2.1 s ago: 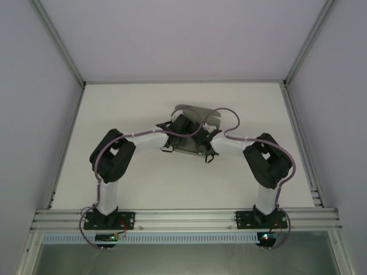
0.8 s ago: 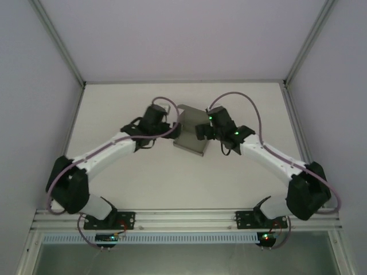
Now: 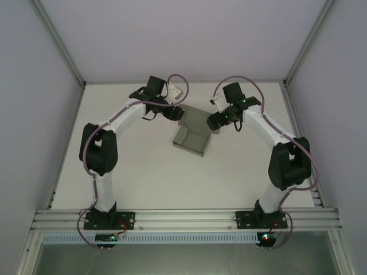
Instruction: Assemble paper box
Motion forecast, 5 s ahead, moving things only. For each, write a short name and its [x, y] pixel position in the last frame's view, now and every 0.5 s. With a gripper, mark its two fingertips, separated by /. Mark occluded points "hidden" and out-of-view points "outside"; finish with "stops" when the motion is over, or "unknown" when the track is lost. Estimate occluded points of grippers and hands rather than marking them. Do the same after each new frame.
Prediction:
grey paper box: [194, 130] [194, 130] [192, 128] [190, 128] [190, 128] [192, 128] [193, 128] [193, 129] [189, 134] [186, 135] [185, 133]
robot's left gripper: [174, 106]/[183, 113] [171, 121]/[181, 127] [170, 126]/[177, 129] [173, 125]/[176, 126] [176, 128]/[177, 128] [178, 127]/[180, 128] [179, 130]/[180, 130] [178, 131]/[179, 131] [168, 126]/[186, 132] [159, 122]/[174, 125] [169, 121]/[171, 121]
robot's right gripper: [210, 123]/[224, 116] [208, 124]/[217, 117] [204, 121]/[204, 120] [202, 121]/[203, 120] [203, 123]/[204, 123] [206, 123]/[206, 123] [206, 123]/[206, 123] [205, 122]/[206, 122] [201, 124]/[201, 124] [195, 123]/[195, 121] [196, 124]/[197, 119]

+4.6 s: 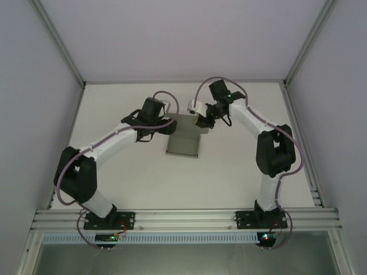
grey paper box: [185, 135] [185, 133] [184, 126] [184, 119] [183, 117] [183, 122] [182, 128] [181, 132] [182, 136] [183, 138] [181, 139]
robot's left gripper: [161, 120]/[174, 123] [170, 121]/[170, 121] [168, 119]/[168, 119] [169, 109]/[169, 109] [170, 109]/[170, 109] [168, 122]/[174, 121] [151, 116]/[169, 112] [160, 126]/[172, 120] [166, 131]/[170, 129] [168, 130]/[170, 129] [166, 130]/[167, 130]
robot's right gripper: [195, 123]/[195, 121] [198, 123]/[199, 119] [200, 119]/[200, 119] [197, 107]/[197, 107] [195, 108]/[196, 108] [195, 115]/[196, 115] [195, 119]/[195, 119] [193, 123]/[194, 123] [196, 139]/[205, 136] [199, 140]/[216, 137] [189, 133]/[201, 136]

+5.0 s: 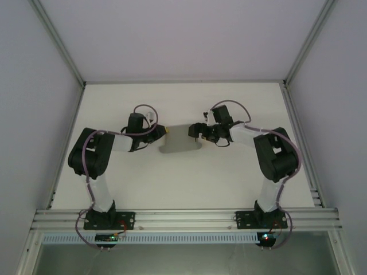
grey paper box: [181, 139] [190, 133] [199, 128] [208, 122] [205, 123] [203, 124] [192, 133] [184, 139] stops
robot's left gripper: [166, 130]/[167, 130] [165, 128]/[166, 128] [165, 112]/[181, 117] [189, 125]/[199, 145] [191, 122]/[197, 135] [192, 125]/[194, 132] [182, 126]/[184, 134] [175, 140]/[176, 146] [177, 140]/[178, 145] stops
robot's right gripper: [189, 133]/[201, 136] [187, 129]/[191, 132] [200, 122]/[205, 125] [217, 117]/[221, 122] [213, 119]/[216, 125] [211, 116]/[216, 126] [223, 103]/[232, 115] [213, 111]/[230, 105] [205, 124]/[216, 116] [198, 129]/[202, 124] [200, 129]/[200, 129]

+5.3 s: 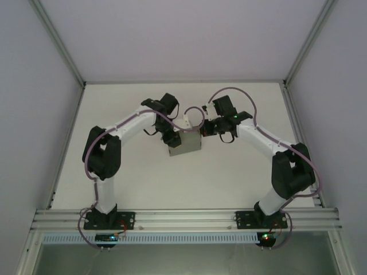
robot's left gripper: [178, 138]/[180, 144] [177, 138]/[179, 143] [177, 134]/[181, 144] [175, 122]/[184, 139] [152, 131]/[161, 138] [156, 133]/[162, 138] [155, 131]/[163, 138] [158, 136]/[163, 140] [163, 135]/[163, 135] [164, 136]/[164, 136] [164, 139]/[164, 139]
robot's right gripper: [200, 129]/[200, 129] [198, 131]/[198, 131] [197, 131]/[197, 131] [197, 132]/[197, 132] [196, 134]/[196, 134] stops

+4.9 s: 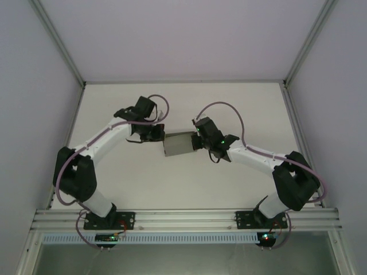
robot's left gripper: [164, 138]/[164, 138] [166, 141]/[166, 141] [169, 140]/[169, 140] [170, 140]/[170, 140] [161, 139]/[175, 138] [165, 143]/[175, 139] [171, 146]/[173, 144] [172, 145]/[172, 144] [160, 138]/[174, 136] [145, 125]/[164, 124] [129, 135]/[148, 132]
robot's right gripper: [195, 136]/[195, 136] [197, 136]/[197, 136] [192, 135]/[204, 134] [195, 130]/[203, 131] [197, 133]/[201, 134] [197, 134]/[202, 135] [199, 136]/[201, 137] [201, 135]/[201, 135] [199, 134]/[203, 134] [187, 132]/[198, 118] [185, 150]/[185, 130]

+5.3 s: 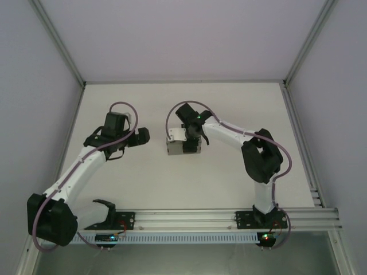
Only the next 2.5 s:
robot's left gripper: [126, 137]/[145, 133] [122, 138]/[142, 134] [122, 141]/[141, 136] [114, 135]/[135, 130] [95, 144]/[115, 139] [99, 138]/[119, 135]
robot's right gripper: [185, 148]/[184, 133] [187, 139]/[188, 126] [183, 157]/[186, 138] [195, 135]/[210, 120] [238, 133]/[258, 132] [243, 133]/[262, 134]

